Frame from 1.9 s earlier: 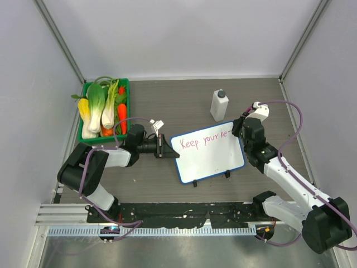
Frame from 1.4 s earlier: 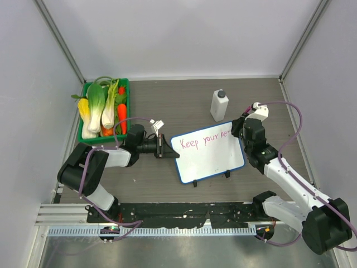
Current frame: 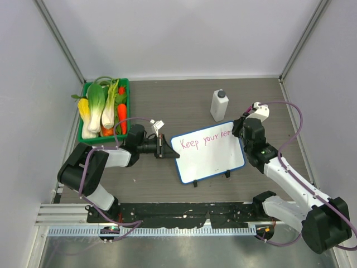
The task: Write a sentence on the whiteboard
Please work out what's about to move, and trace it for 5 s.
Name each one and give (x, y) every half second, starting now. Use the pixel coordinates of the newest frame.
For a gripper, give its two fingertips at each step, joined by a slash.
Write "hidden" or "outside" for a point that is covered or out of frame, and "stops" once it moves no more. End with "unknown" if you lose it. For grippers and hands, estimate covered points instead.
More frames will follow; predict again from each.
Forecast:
marker with magenta cap: (240, 118) (241, 118) (243, 118) (244, 118) (244, 118) (244, 118) (244, 120) (245, 119) (245, 116) (245, 112) (245, 116)
robot's right gripper: (236, 121)/(239, 122) (237, 123)/(239, 124) (237, 124)/(240, 124) (240, 121)/(242, 122) (241, 119)/(243, 120) (239, 119)/(241, 120) (239, 123)/(241, 124) (240, 123)/(242, 124) (242, 116)/(244, 117) (241, 114)/(243, 114) (241, 119)/(243, 119)

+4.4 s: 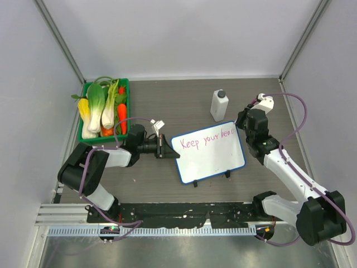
marker with magenta cap: (245, 112) (245, 115) (246, 118) (247, 119) (249, 119) (249, 119) (241, 119) (215, 127) (200, 134) stops
robot's right gripper: (241, 114)/(243, 114) (241, 118)/(243, 119) (241, 122)/(243, 122) (241, 123)/(244, 123) (245, 122)/(247, 123) (244, 121)/(247, 122) (235, 122)/(237, 122) (211, 130)/(213, 129) (193, 139)/(195, 138) (191, 137)/(193, 136) (192, 135)/(194, 134)

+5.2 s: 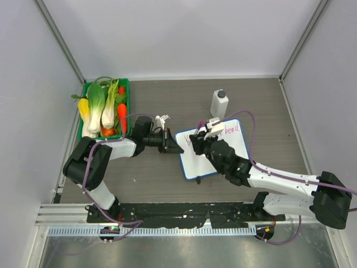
marker with magenta cap: (197, 133) (197, 136) (196, 138) (197, 139) (197, 141) (197, 141) (198, 139) (199, 139) stops
robot's right gripper: (191, 135)/(193, 135) (191, 138)/(193, 138) (192, 140)/(194, 139) (193, 142)/(195, 142) (193, 145)/(195, 145) (193, 144)/(196, 143) (194, 141)/(197, 140) (196, 142)/(198, 141) (196, 144)/(198, 143) (198, 140)/(200, 140) (198, 140)/(201, 140)

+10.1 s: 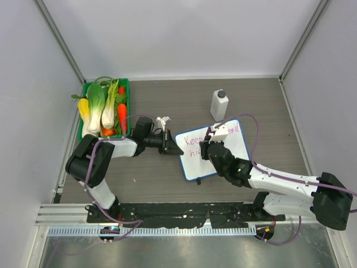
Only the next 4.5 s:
marker with magenta cap: (205, 140) (205, 138) (205, 139) (207, 141) (206, 143) (207, 138) (210, 132) (211, 129) stops
robot's right gripper: (202, 142)/(204, 142) (203, 140)/(205, 139) (203, 141)/(205, 140) (204, 144)/(206, 144) (203, 148)/(205, 147) (201, 147)/(203, 147) (207, 135)/(210, 135) stops

